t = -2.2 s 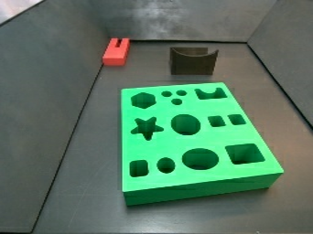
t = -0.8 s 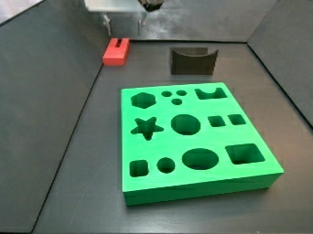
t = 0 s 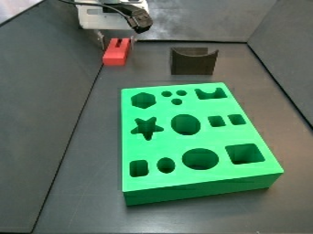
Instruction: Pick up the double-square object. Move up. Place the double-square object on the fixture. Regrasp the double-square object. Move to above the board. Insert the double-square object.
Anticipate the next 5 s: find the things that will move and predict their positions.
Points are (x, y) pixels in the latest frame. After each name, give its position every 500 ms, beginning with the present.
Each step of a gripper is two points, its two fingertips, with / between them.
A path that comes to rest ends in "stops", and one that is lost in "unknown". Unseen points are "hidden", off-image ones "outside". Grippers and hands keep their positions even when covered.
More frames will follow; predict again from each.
red double-square block: (116, 51) (125, 51) (130, 50) (131, 50) (131, 48) (130, 39) (129, 25) (127, 11) (128, 1) (135, 2) (151, 7)
gripper: (132, 49)/(107, 49) (143, 54)/(119, 53) (138, 54)/(127, 53) (138, 54)/(127, 54) (138, 53)/(127, 53) (137, 41)/(126, 41) (137, 28)/(125, 28) (136, 12)/(124, 12) outside (147, 4)/(133, 4) (162, 10)/(148, 10)

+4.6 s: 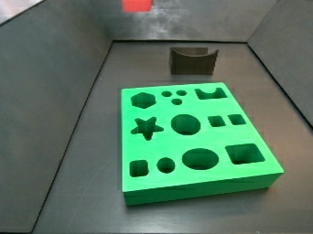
red double-square block: (137, 2) (155, 8) (172, 4) (188, 1) (198, 2) (198, 4) (197, 28) (196, 50) stops
gripper: (150, 5)/(136, 5) (165, 11)/(151, 11) (181, 12)/(166, 12) (195, 6)/(179, 8) (206, 6)/(191, 7) (206, 11)/(191, 11) (203, 38)/(189, 38) (202, 53)/(189, 53) (208, 54)/(183, 53) (215, 39)/(184, 38) (220, 14)/(187, 13)

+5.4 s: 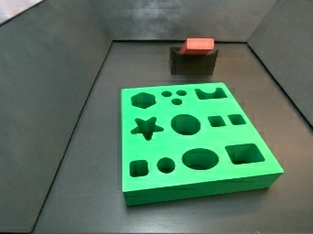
red double-square block: (196, 52) (196, 52) (196, 52) (196, 52) (196, 52) (196, 52) (196, 52) (196, 52) (196, 51) (196, 51) (213, 23)
gripper: outside outside outside outside outside outside outside (221, 9)/(187, 8) (216, 36)/(184, 37) (206, 48)/(192, 48) (224, 21)/(209, 22)

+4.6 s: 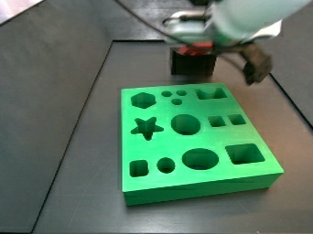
red double-square block: (196, 51) (217, 16) (222, 2) (209, 0) (182, 1) (152, 2) (160, 7) (177, 12) (195, 17) (221, 21) (240, 34)
gripper: (209, 44)/(195, 44) (228, 15)/(212, 16) outside outside outside outside outside outside outside outside outside

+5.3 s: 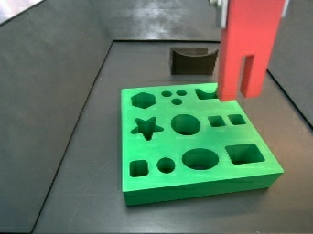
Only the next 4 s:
red double-square block: (248, 46) (245, 62) (242, 77) (240, 85) (238, 92) (239, 91) (230, 89) (226, 94) (224, 98)
green shape-sorting board: (189, 138) (189, 138) (189, 138) (189, 139) (190, 142) (189, 136) (179, 132) (177, 129) (176, 127)
gripper: (263, 20)/(235, 25) (256, 50)/(230, 54) (254, 62)/(228, 67) (249, 74)/(225, 81) (250, 75)/(225, 81) (251, 74)/(226, 78) (242, 73)/(217, 75) (237, 77)/(214, 78) (235, 85)/(214, 85)

